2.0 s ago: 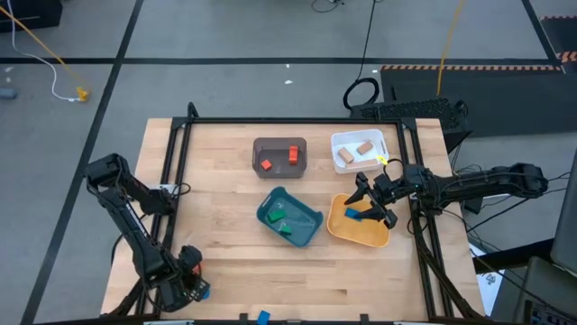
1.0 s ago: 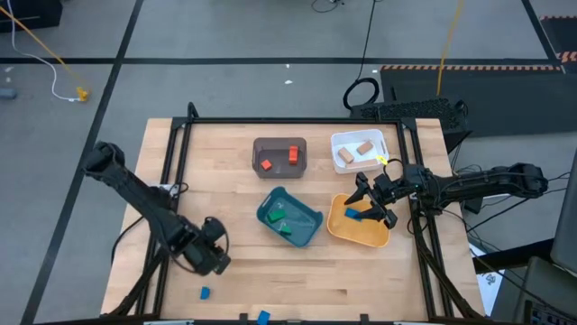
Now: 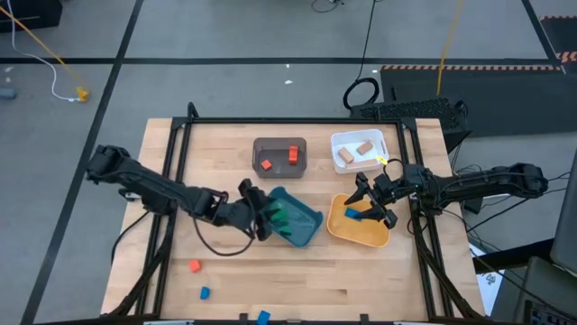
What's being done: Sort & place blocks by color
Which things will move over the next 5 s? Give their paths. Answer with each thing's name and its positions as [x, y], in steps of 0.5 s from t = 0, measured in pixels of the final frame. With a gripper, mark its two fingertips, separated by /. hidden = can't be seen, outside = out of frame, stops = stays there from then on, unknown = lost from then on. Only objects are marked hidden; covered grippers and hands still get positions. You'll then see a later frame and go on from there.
green cylinder block: [279, 222] [289, 219] [298, 216] [303, 214] stops
robot's left gripper: [276, 199]/[280, 209] [279, 204]/[282, 210] [254, 225]/[259, 238] [235, 247]/[242, 263] [233, 255]/[238, 271] [217, 269]/[224, 277] [207, 270]/[217, 282] [198, 280]/[211, 293] [192, 265]/[203, 274] [192, 260]/[203, 271] [189, 262]/[199, 273]

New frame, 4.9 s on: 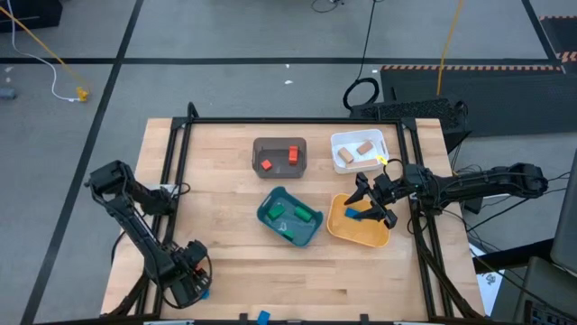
red cube: [199, 265] hidden hidden hidden [246, 185] [265, 164] [278, 147] [271, 150] [269, 155] [275, 164] [277, 165]
robot's left gripper: [188, 262]/[199, 273] [193, 262]/[199, 269] [202, 256]/[207, 263] [223, 233]/[227, 239] [243, 180]/[249, 186] [262, 151]/[269, 156] [275, 144]/[281, 149] [267, 149]/[273, 153] [266, 154]/[272, 158] [266, 153]/[274, 158] [278, 157]/[285, 165]

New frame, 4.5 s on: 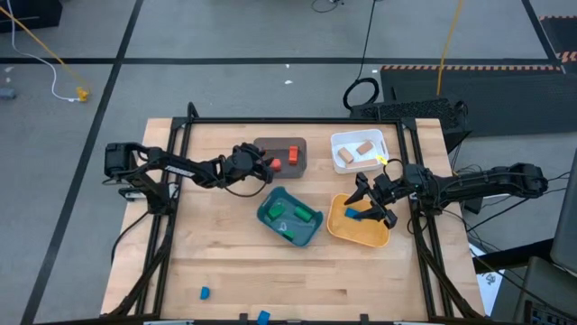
robot's left gripper: [266, 153]/[274, 158] [278, 157]/[285, 165] [271, 184]/[278, 196] [253, 235]/[257, 247] [226, 279]/[231, 286] [196, 297]/[205, 300] [200, 286]/[210, 289] [199, 289]/[212, 293] [201, 289]/[212, 294] [203, 293]/[207, 295] [229, 274]/[232, 277]

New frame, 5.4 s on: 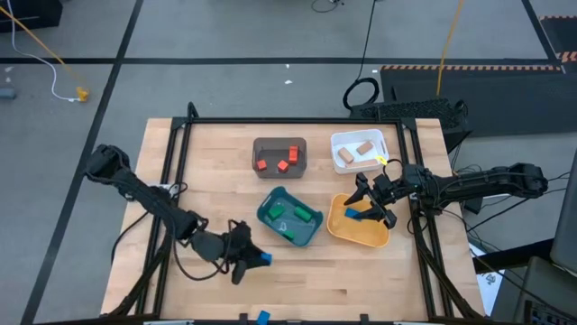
blue half-round block: [266, 258] [283, 235] [302, 218] [319, 202] [325, 194] [326, 194] [331, 195] [335, 196] [339, 199] [341, 206] [344, 213]
robot's left gripper: [268, 259]/[268, 264] [283, 231]/[284, 237] [304, 216]/[304, 221] [325, 203]/[325, 209] [328, 188]/[329, 193] [327, 194]/[328, 199] [336, 198]/[337, 202] [338, 197]/[340, 203] [340, 198]/[341, 204] [339, 195]/[341, 207] [340, 202]/[340, 211]
robot's right gripper: [352, 216]/[344, 204] [346, 205]/[342, 190] [347, 198]/[342, 186] [345, 190]/[341, 180] [334, 202]/[331, 191] [322, 204]/[321, 193] [323, 205]/[322, 193] [323, 205]/[322, 199] [328, 203]/[327, 201] [329, 203]/[329, 203] [340, 222]/[340, 222]

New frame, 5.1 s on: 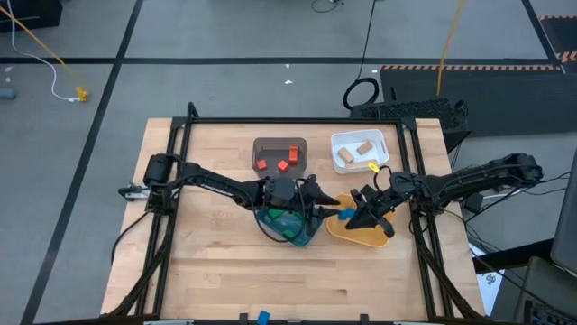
blue half-round block: [344, 215] [349, 229] hidden hidden [352, 230] stops
robot's left gripper: [340, 203]/[340, 211] [336, 205]/[336, 211] [311, 238]/[311, 244] [276, 275]/[276, 281] [259, 313]/[257, 320] [262, 316]/[260, 323] [262, 320]/outside [264, 316]/outside [266, 316]/outside [268, 309]/outside [270, 298]/[264, 317]
robot's right gripper: [344, 226]/[344, 226] [343, 226]/[343, 226] [333, 252]/[333, 252] [322, 269]/[322, 269] stops

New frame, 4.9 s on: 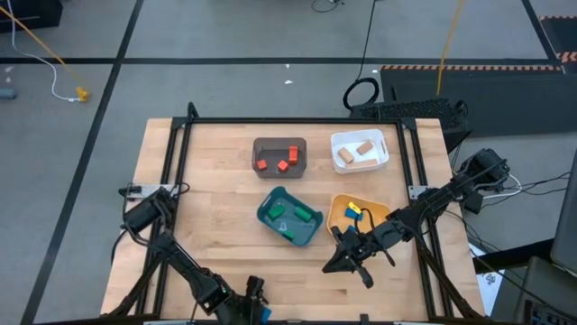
blue cube: [264, 314] hidden hidden [273, 284] [274, 284] [279, 279] [294, 269] [303, 260] [307, 250] [312, 240] [312, 239]
robot's left gripper: [268, 301]/[262, 320] [282, 276]/[279, 295] [285, 279]/[279, 297] [276, 273]/[271, 291] [276, 273]/[272, 289] [279, 276]/[277, 284] [297, 269]/[295, 279] [308, 248]/[307, 258] [310, 244]/[309, 254] [313, 234]/[312, 244] [313, 233]/[312, 243]
robot's right gripper: [323, 270]/[323, 270] [323, 270]/[323, 270] [323, 270]/[323, 270] [323, 270]/[323, 270] [323, 270]/[323, 270] [323, 270]/[323, 270] [323, 270]/[323, 270] [324, 268]/[324, 268] [319, 255]/[319, 255] [319, 254]/[319, 254] [314, 248]/[313, 247]

